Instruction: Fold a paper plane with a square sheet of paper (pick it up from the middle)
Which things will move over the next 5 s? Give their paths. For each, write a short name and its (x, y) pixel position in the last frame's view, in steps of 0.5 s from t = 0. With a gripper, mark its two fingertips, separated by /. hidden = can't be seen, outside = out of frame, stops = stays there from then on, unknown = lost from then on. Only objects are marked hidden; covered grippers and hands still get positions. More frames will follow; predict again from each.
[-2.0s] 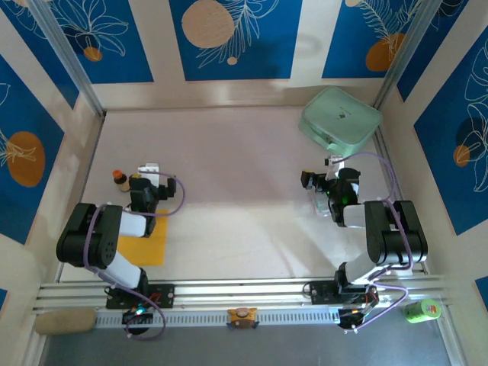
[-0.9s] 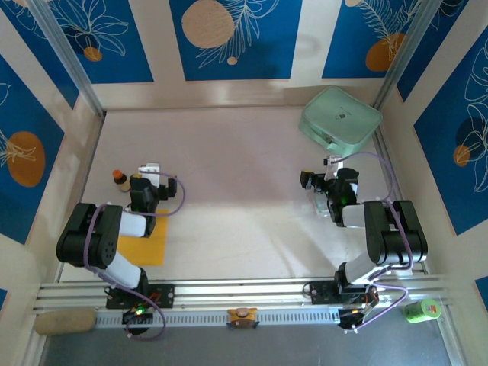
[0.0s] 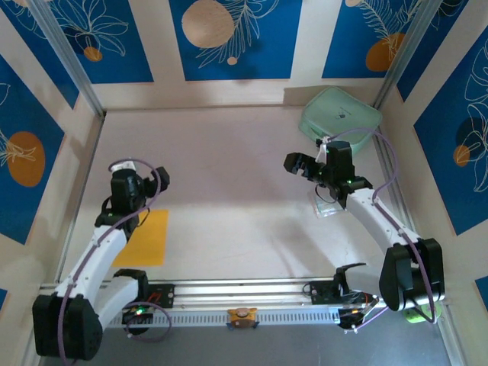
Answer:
orange square paper sheet: (137, 238) (137, 238) (137, 238) (149, 234) (162, 229) (174, 225) (207, 219) (233, 214) stops
robot's left gripper: (136, 183)/(160, 172) (146, 223)/(168, 207) (150, 231)/(172, 215) (174, 226)/(194, 210) (185, 202)/(206, 190) (174, 217)/(197, 207) (204, 212)/(223, 199) (232, 202)/(252, 192) (221, 197)/(244, 199) (222, 205)/(247, 208) (223, 209)/(248, 212)
robot's right gripper: (288, 161)/(310, 167) (256, 181)/(276, 189) (252, 181)/(272, 188) (263, 178)/(282, 187) (281, 168)/(299, 179) (274, 174)/(293, 184) (286, 173)/(302, 187) (277, 193)/(293, 209) (274, 193)/(290, 208) stops

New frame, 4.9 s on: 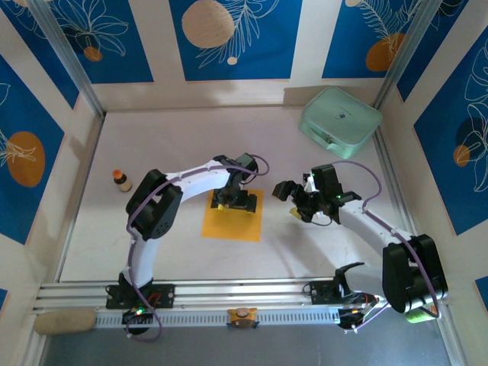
orange square paper sheet: (233, 214) (233, 214) (233, 214) (233, 214) (234, 214) (235, 213) (253, 199) (257, 201) (254, 208) (251, 209) (248, 211)
robot's left gripper: (223, 209)/(248, 212) (222, 207)/(248, 210) (222, 209)/(247, 212) (222, 209)/(247, 212) (223, 210)/(247, 212) (232, 209)/(242, 210) (250, 194)/(257, 190) (255, 199)/(260, 194) (246, 208)/(254, 203) (236, 208)/(249, 204) (231, 208)/(243, 205)
robot's right gripper: (274, 195)/(291, 210) (274, 197)/(291, 212) (274, 197)/(291, 212) (275, 197)/(292, 212) (276, 196)/(293, 212) (279, 194)/(296, 210) (286, 187)/(303, 203) (285, 184)/(300, 200) (279, 187)/(293, 201) (276, 190)/(291, 204) (270, 192)/(286, 207)

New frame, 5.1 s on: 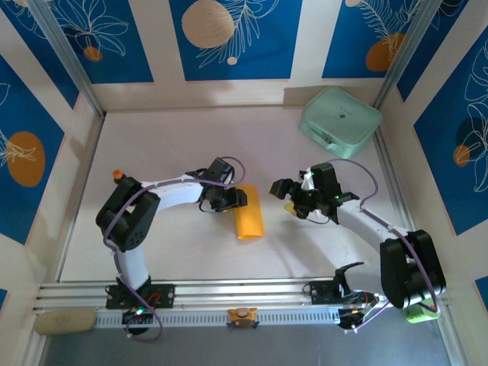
robot's right gripper: (270, 192)/(285, 206) (267, 201)/(272, 205) (256, 207)/(258, 209) (257, 214)/(258, 214) (256, 212)/(257, 213) (256, 211)/(258, 213) (277, 200)/(279, 202) (277, 201)/(280, 204) stops

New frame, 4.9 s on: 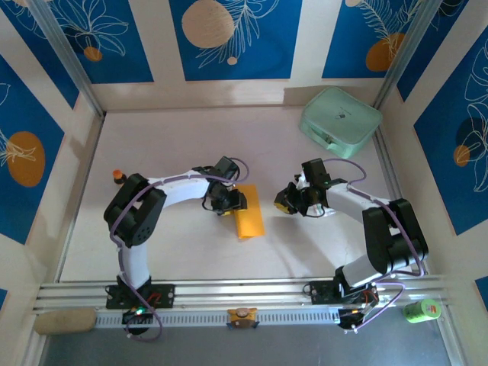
robot's left gripper: (231, 213)/(243, 210) (231, 213)/(243, 210) (231, 213)/(243, 210) (231, 213)/(243, 210) (231, 213)/(243, 210) (231, 213)/(243, 211) (231, 210)/(245, 207) (244, 197)/(244, 196) (239, 207)/(239, 207) (239, 200)/(239, 200) (236, 198)/(236, 198)
robot's right gripper: (276, 204)/(279, 206) (275, 205)/(278, 208) (274, 206)/(277, 209) (269, 210)/(271, 211) (258, 209)/(258, 209) (252, 211)/(252, 211) stops

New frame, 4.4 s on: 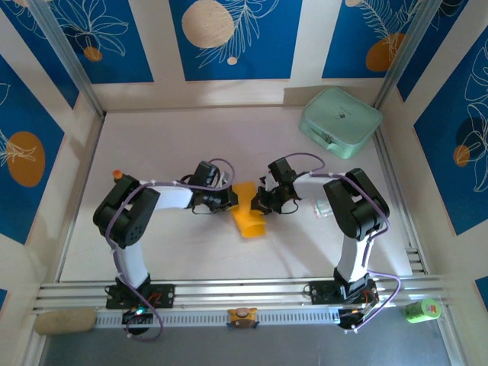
robot's left gripper: (238, 204)/(238, 204) (236, 198)/(236, 198) (239, 190)/(239, 190) (236, 192)/(236, 192) (229, 186)/(229, 186) (238, 193)/(239, 193) (242, 208)/(242, 208) (238, 215)/(238, 215) (245, 220)/(245, 220) (241, 225)/(242, 224) (245, 230)/(245, 230)

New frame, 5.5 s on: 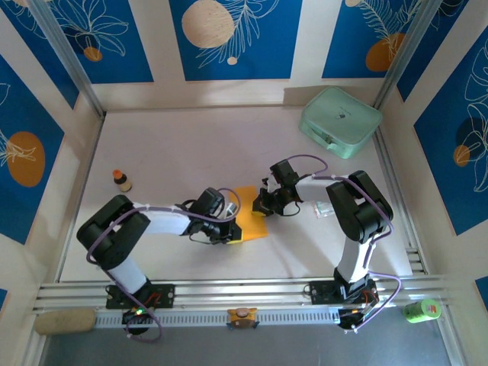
robot's left gripper: (242, 240)/(242, 240) (244, 235)/(245, 234) (240, 242)/(241, 242) (235, 229)/(236, 229) (241, 223)/(242, 223) (239, 226)/(240, 225) (242, 233)/(244, 233) (243, 202)/(246, 201) (241, 195)/(244, 194) stops
robot's right gripper: (255, 212)/(255, 212) (255, 212)/(255, 212) (255, 213)/(255, 213) (255, 213)/(255, 213) (255, 213)/(255, 213) (255, 213)/(255, 213) (255, 213)/(255, 213) (265, 205)/(270, 207) (268, 225)/(275, 229) (265, 228)/(274, 233) (263, 229)/(271, 235)

